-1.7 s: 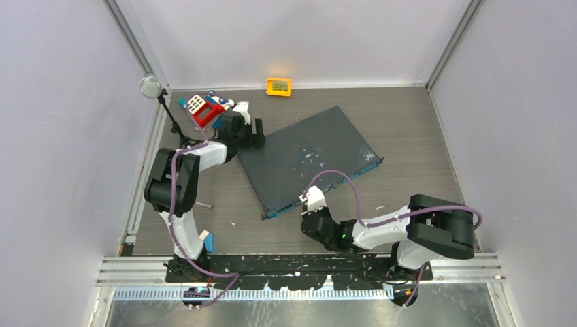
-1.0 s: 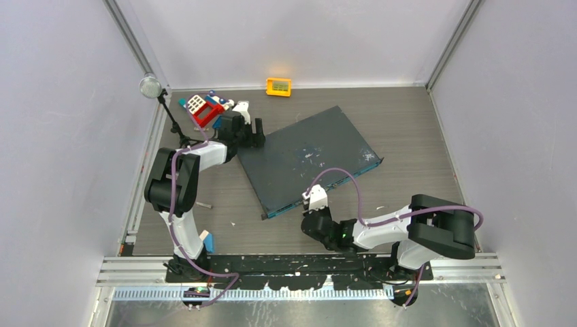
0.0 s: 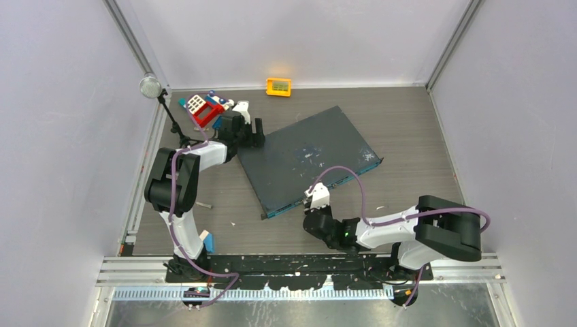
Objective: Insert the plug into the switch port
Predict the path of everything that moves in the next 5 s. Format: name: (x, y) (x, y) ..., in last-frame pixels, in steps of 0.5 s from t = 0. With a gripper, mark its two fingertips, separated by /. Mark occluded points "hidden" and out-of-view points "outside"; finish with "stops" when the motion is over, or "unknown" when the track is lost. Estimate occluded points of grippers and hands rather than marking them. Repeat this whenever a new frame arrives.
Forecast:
small silver plug: (307, 204) (306, 205) (305, 205) (305, 206) (302, 207) stops
robot's right gripper: (309, 210)/(312, 209) (308, 211)/(311, 210) (308, 212)/(311, 211) (307, 214)/(310, 213) (305, 215)/(308, 214) stops

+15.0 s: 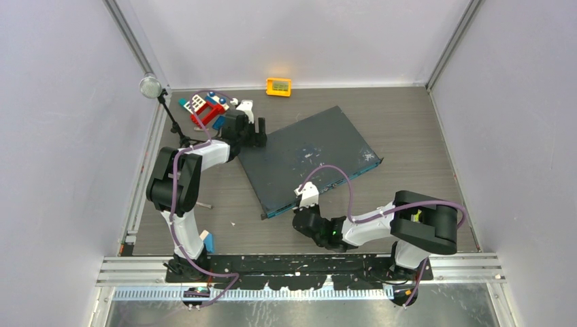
robot's left gripper: (247, 137)/(266, 138) (247, 136)/(266, 138) (247, 136)/(267, 138) (248, 136)/(267, 138) (248, 136)/(267, 138) (252, 136)/(268, 138) (257, 137)/(273, 140) stops
robot's right gripper: (299, 210)/(299, 210) (298, 208)/(298, 208) (306, 213)/(306, 213) (300, 210)/(300, 210) (301, 208)/(301, 208) (301, 207)/(301, 207) (300, 206)/(300, 206) (301, 206)/(301, 206) (301, 205)/(301, 205) (300, 203)/(300, 203) (307, 200)/(307, 200)

